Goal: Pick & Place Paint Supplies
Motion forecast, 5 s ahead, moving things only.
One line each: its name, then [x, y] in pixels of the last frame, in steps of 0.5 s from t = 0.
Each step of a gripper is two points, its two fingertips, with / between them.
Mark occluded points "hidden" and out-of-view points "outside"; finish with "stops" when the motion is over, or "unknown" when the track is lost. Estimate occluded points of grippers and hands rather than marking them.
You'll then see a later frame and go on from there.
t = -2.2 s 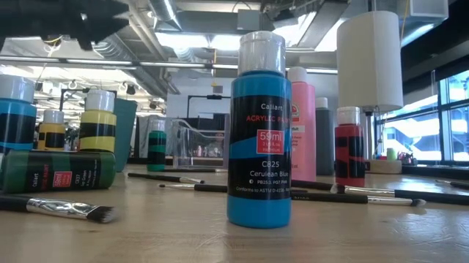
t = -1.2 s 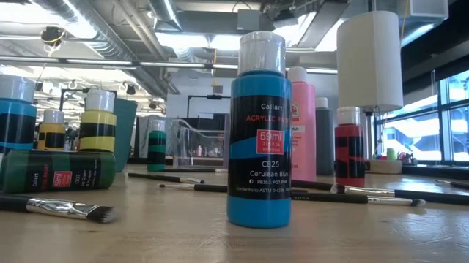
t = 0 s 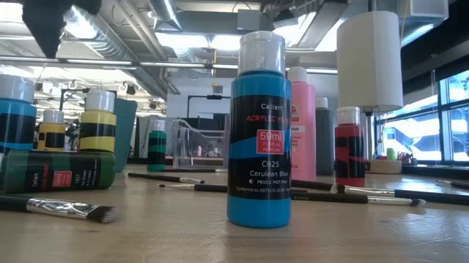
robot's left gripper: [51, 61]/[52, 54] [53, 86]/[51, 84] [63, 91]/[62, 89] [65, 92]/[69, 90] [46, 104]/[47, 103] [61, 113]/[61, 112] [57, 118]/[57, 117] [57, 118]/[58, 118] [58, 118]/[58, 118] [58, 118]/[59, 118] [51, 128]/[49, 129]

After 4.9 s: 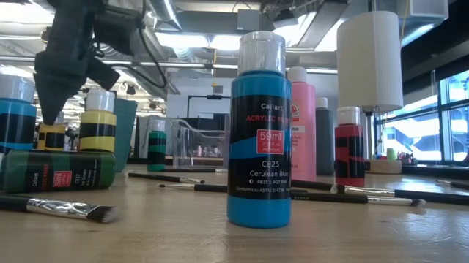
golden yellow paint bottle: [51, 142] [53, 143] [54, 143] [54, 143] [55, 143] [56, 143] [57, 143] [62, 141] [66, 139] [69, 138] [61, 137]
robot's left gripper: [51, 126]/[49, 126] [52, 128]/[51, 129] [49, 128]/[48, 128] [48, 128]/[47, 127] [46, 128]/[45, 127] [48, 128]/[47, 128] [50, 128]/[49, 128] [44, 128]/[43, 127] [41, 127]/[40, 126] [57, 123]/[56, 122] [52, 122]/[51, 120]

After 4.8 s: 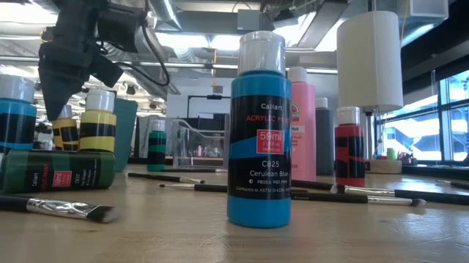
golden yellow paint bottle: [67, 138] [53, 135] [55, 121] [76, 87] [114, 75] [173, 67] [196, 80] [201, 103] [196, 131] [196, 137] [191, 140]
robot's left gripper: [54, 122]/[53, 121] [39, 119]/[37, 118] [35, 108]/[32, 106] [60, 73]/[56, 66] [99, 67]/[97, 62] [156, 59]/[155, 54] [183, 73]/[183, 70] [190, 95]/[191, 93] [189, 121]/[189, 120] [187, 127]/[187, 125] [182, 129]/[183, 128]

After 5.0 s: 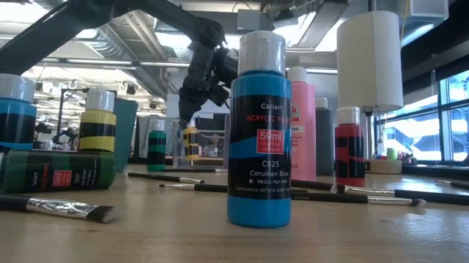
robot's left gripper: [182, 129]/[183, 128] [180, 137]/[181, 135] [182, 139]/[183, 137] [181, 138]/[181, 137] [182, 138]/[182, 136] [185, 127]/[185, 125] [187, 110]/[187, 107] [184, 61]/[184, 57] [172, 19]/[172, 12] outside outside

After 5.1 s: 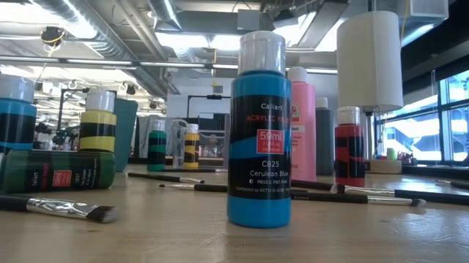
robot's right gripper: outside outside outside outside outside/[422, 36] outside/[445, 90] outside/[462, 124] outside/[462, 156] outside/[468, 178] outside outside

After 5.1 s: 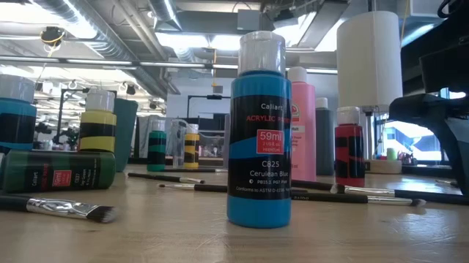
robot's right gripper: outside outside outside outside outside outside outside [442, 12]/[442, 12] outside outside outside

